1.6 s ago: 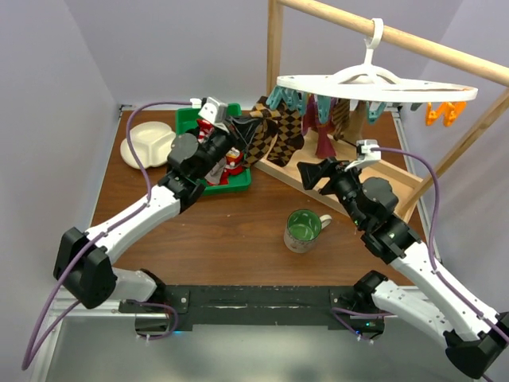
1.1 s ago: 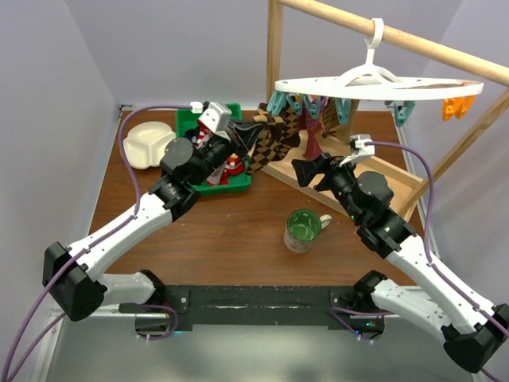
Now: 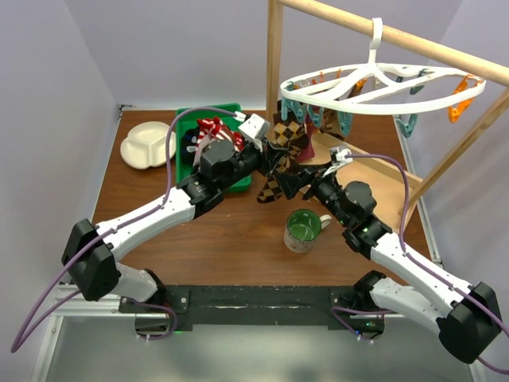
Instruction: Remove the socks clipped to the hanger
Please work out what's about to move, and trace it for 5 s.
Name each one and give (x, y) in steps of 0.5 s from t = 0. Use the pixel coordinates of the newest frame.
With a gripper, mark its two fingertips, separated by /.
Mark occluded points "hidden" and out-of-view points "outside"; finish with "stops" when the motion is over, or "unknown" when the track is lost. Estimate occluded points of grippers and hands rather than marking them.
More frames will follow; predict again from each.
robot's left gripper: (287, 149)/(287, 149) (290, 153)/(290, 153) (289, 155)/(289, 155) (287, 156)/(287, 156) (287, 154)/(287, 154) (288, 153)/(289, 154) (255, 115)/(264, 118) (264, 101)/(271, 104) (270, 97)/(275, 100) (276, 97)/(280, 100) (278, 97)/(283, 100)
robot's right gripper: (276, 173)/(297, 165) (278, 170)/(299, 162) (286, 147)/(307, 146) (276, 129)/(297, 130) (275, 124)/(291, 126) (279, 125)/(280, 125) (278, 124)/(279, 124) (268, 129)/(269, 128) stops

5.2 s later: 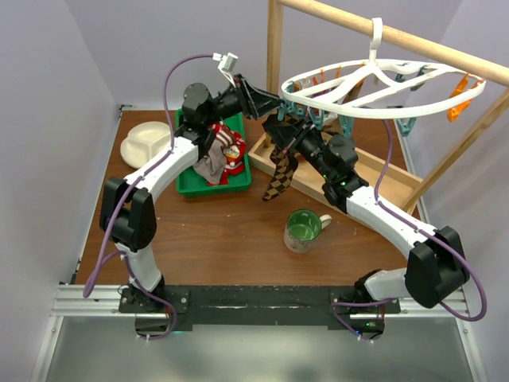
brown argyle sock: (281, 158) (281, 158) (280, 158) (281, 162) (283, 167) (283, 168) (284, 169) (284, 169) (285, 169) (281, 168) (266, 164)
robot's left gripper: (279, 98)/(284, 101) (286, 100)/(290, 103) (288, 98)/(289, 99) (288, 98)/(289, 99) (287, 97)/(290, 100) (280, 100)/(287, 106) (264, 109)/(276, 116) (256, 152)/(266, 158) (278, 168)/(286, 174) (290, 168)/(290, 168) (263, 151)/(263, 151)
robot's right gripper: (267, 127)/(268, 126) (267, 127)/(267, 127) (266, 128)/(266, 128) (267, 137)/(267, 137) (268, 138)/(269, 138) (270, 139)/(271, 138) (270, 139)/(271, 139) (270, 141)/(271, 141) (271, 142)/(271, 142) (271, 141)/(273, 141) (277, 138)/(294, 140)

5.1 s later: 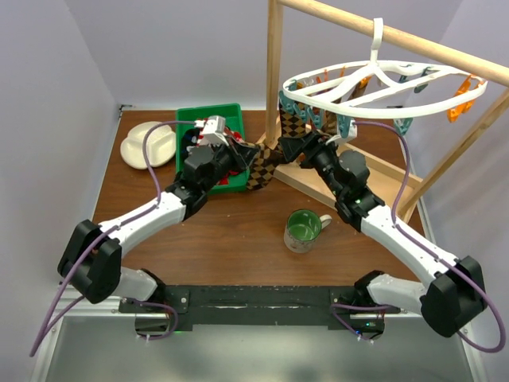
white round clip hanger: (380, 88) (380, 88) (380, 88) (380, 88) (380, 88) (380, 88) (379, 88) (376, 89) (369, 89) (366, 88) (377, 88)
brown argyle sock: (264, 163) (236, 143) (228, 148) stops
brown argyle sock: (292, 131) (290, 134) (290, 134) (290, 134) (290, 134) (290, 134) (288, 133) (285, 132) (275, 135) (266, 141) (269, 154)
maroon sock with purple toe: hidden hidden hidden hidden hidden hidden hidden (296, 132) (289, 125) (282, 121) (289, 139)
second maroon sock: (312, 126) (312, 126) (312, 126) (312, 126) (312, 126) (312, 126) (311, 126) (310, 126) (300, 117) (290, 110) (299, 125)
brown striped socks: (340, 111) (340, 111) (340, 111) (340, 111) (340, 111) (340, 111) (339, 112) (337, 113) (326, 112) (315, 111) (319, 109)
robot's left gripper: (257, 148)/(257, 148) (228, 113)/(228, 113) (214, 152)/(214, 152) (208, 138)/(215, 135) (203, 133)/(217, 128) (261, 114)/(273, 118) (280, 108)/(290, 113) (286, 102)/(286, 102) (270, 88)/(270, 88) (260, 96)/(260, 96) (270, 118)/(270, 118)
robot's right gripper: (280, 138)/(297, 140) (292, 141)/(311, 146) (295, 149)/(314, 153) (295, 150)/(315, 154) (300, 149)/(322, 153) (311, 152)/(334, 156) (313, 153)/(336, 158) (308, 155)/(332, 158) (304, 154)/(328, 157) (298, 156)/(321, 157) (294, 157)/(316, 154)

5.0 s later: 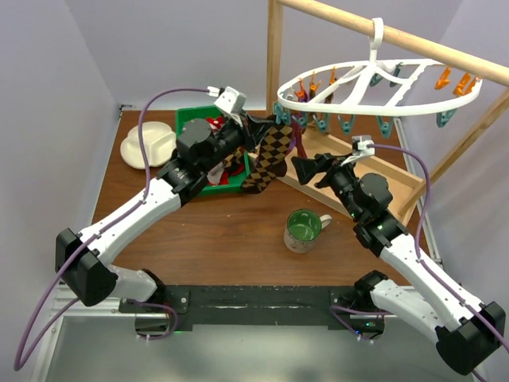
brown argyle sock: (270, 158) (290, 161) (287, 165) (288, 160) (287, 163) (287, 166) stops
maroon sock with purple toe: (289, 141) (279, 150) (279, 151) (279, 151) (280, 149) stops
robot's left gripper: (273, 121)/(273, 121) (292, 134)/(292, 134) (297, 137)/(297, 137) (297, 137)/(297, 137) (285, 132)/(292, 136) (269, 119)/(278, 122) (281, 123)/(289, 127) (286, 119)/(294, 123) (286, 116)/(298, 122) (290, 114)/(301, 119) (296, 114)/(297, 114)
robot's right gripper: (293, 157)/(315, 154) (289, 155)/(311, 152) (281, 148)/(300, 145) (292, 140)/(293, 140) (288, 147)/(288, 147) (287, 149)/(287, 149) stops

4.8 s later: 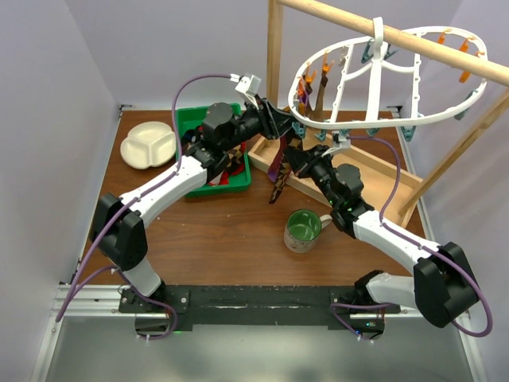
brown argyle sock: (287, 166) (288, 168) (289, 170) (289, 171) (287, 171) (285, 170) (282, 174) (262, 163) (237, 147) (219, 140) (219, 154)
robot's left gripper: (293, 115)/(299, 117) (296, 113)/(297, 114) (296, 113)/(297, 114) (287, 120)/(299, 126) (281, 133)/(291, 140) (287, 145)/(298, 151) (284, 143)/(284, 143) (249, 132)/(249, 132) (229, 108)/(229, 108) (221, 117)/(221, 117) (215, 134)/(215, 134)
robot's right gripper: (286, 149)/(286, 149) (287, 154)/(287, 154) (288, 158)/(288, 158) (288, 158)/(289, 158) (287, 159)/(287, 159) (284, 159)/(284, 159) (278, 160)/(284, 160) (276, 158)/(289, 158) (280, 159)/(294, 158) (284, 159)/(298, 159) (289, 163)/(306, 161)

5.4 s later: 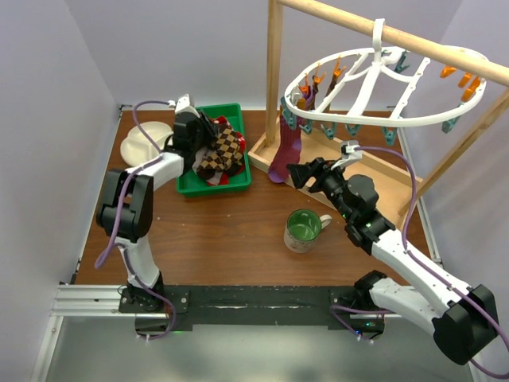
maroon sock with purple toe: (286, 148) (286, 148) (286, 148) (286, 148) (274, 140) (274, 149) (279, 163) (278, 166) (281, 166) (284, 166) (285, 164)
second maroon sock: (302, 119) (302, 119) (302, 119) (302, 119) (295, 123) (297, 129) (302, 135) (301, 134) stops
brown striped socks: (321, 105) (321, 105) (321, 105) (321, 105) (315, 101) (312, 104) stops
robot's left gripper: (211, 129)/(217, 126) (213, 118)/(223, 116) (272, 123)/(280, 127) (286, 117)/(292, 120) (279, 115)/(279, 115) (268, 109)/(268, 109) (283, 135)/(283, 135) (285, 136)/(285, 136) (285, 139)/(285, 139) (288, 140)/(288, 140) (286, 141)/(289, 141)
robot's right gripper: (289, 164)/(306, 162) (291, 163)/(310, 162) (293, 166)/(312, 166) (292, 166)/(311, 166) (294, 165)/(313, 165) (293, 165)/(310, 165) (289, 165)/(306, 160) (284, 166)/(301, 162) (275, 163)/(291, 161) (275, 153)/(287, 153) (281, 152)/(281, 152)

